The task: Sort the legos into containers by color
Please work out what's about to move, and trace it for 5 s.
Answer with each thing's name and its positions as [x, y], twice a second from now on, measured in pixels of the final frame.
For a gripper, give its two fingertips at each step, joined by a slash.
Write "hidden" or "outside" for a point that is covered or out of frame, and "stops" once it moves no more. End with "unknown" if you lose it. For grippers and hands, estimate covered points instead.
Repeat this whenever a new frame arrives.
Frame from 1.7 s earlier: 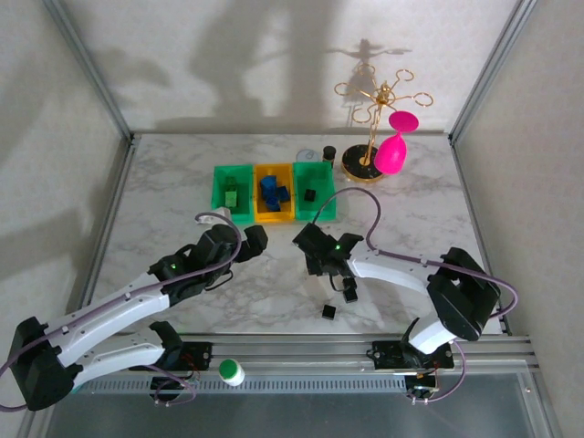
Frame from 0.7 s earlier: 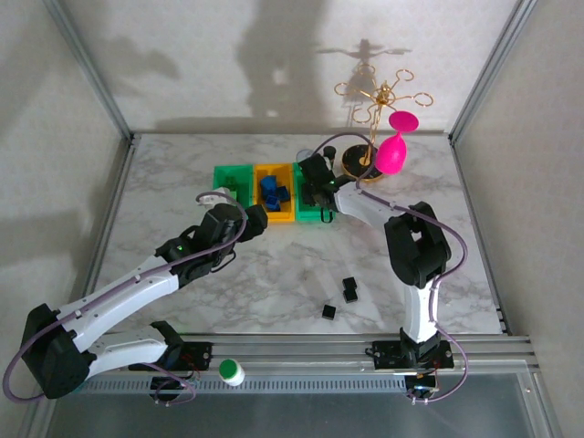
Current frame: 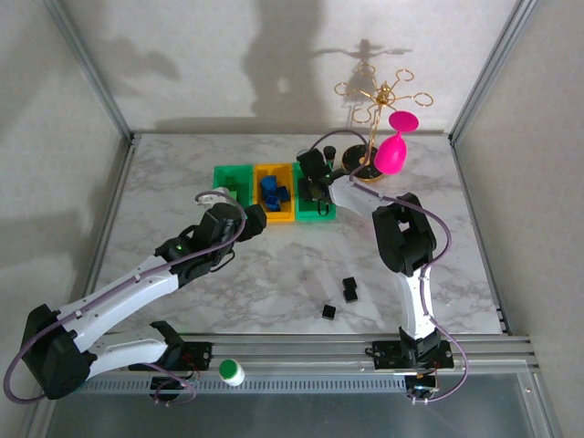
robot's left gripper: [226, 220]/[257, 209] [227, 221]/[258, 210] [229, 222]/[260, 212] [243, 244]/[273, 237] [251, 252]/[282, 247] [250, 252]/[281, 246] [251, 253]/[281, 248] [251, 249]/[282, 243] [239, 228]/[270, 220] [231, 223]/[262, 213] [230, 223]/[261, 214]
robot's right gripper: [307, 190]/[319, 189] [305, 187]/[321, 186] [312, 178]/[328, 178] [337, 243]/[354, 245] [340, 273]/[358, 275] [342, 280]/[358, 281] [344, 281]/[356, 282] [339, 263]/[350, 264] [322, 205]/[333, 205] [311, 185]/[321, 185] [304, 184]/[318, 184]

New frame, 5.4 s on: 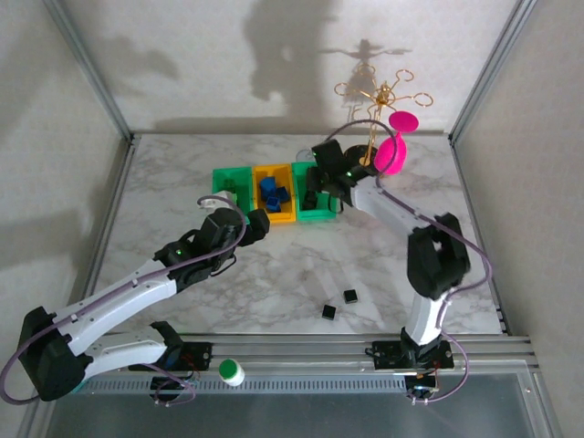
black lego brick: [350, 296] [350, 296] [350, 296] hidden hidden hidden hidden hidden hidden [321, 197] [321, 197]
robot's left gripper: [229, 223]/[260, 213] [241, 232]/[272, 224] [250, 248]/[280, 242] [249, 248]/[279, 242] [248, 248]/[278, 241] [232, 237]/[262, 227] [217, 227]/[247, 215] [215, 227]/[245, 214] [220, 232]/[249, 221] [237, 260]/[267, 254] [236, 264]/[266, 257]
robot's right gripper: [313, 178]/[328, 179] [339, 234]/[357, 236] [341, 285]/[361, 288] [342, 295]/[359, 297] [343, 293]/[354, 294] [327, 237]/[337, 237] [313, 192]/[323, 193] [306, 188]/[319, 188] [314, 213]/[331, 213] [319, 292]/[340, 292] [323, 314]/[340, 315]

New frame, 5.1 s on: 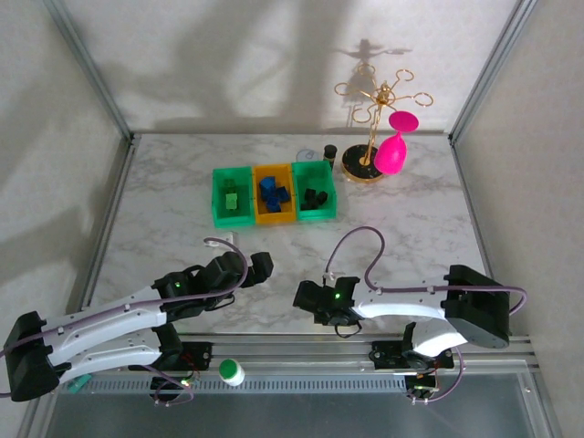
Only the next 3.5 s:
robot's left gripper: [236, 264]/[266, 257] [232, 262]/[262, 255] [222, 241]/[253, 231] [218, 237]/[249, 226] [219, 236]/[250, 226] [158, 221]/[184, 198] [147, 234]/[177, 218] [157, 217]/[188, 206]
robot's right gripper: [323, 314]/[338, 314] [319, 293]/[330, 293] [314, 213]/[325, 214] [313, 194]/[324, 194] [309, 191]/[323, 191] [374, 194]/[405, 204] [403, 212]/[433, 223] [394, 208]/[425, 214]

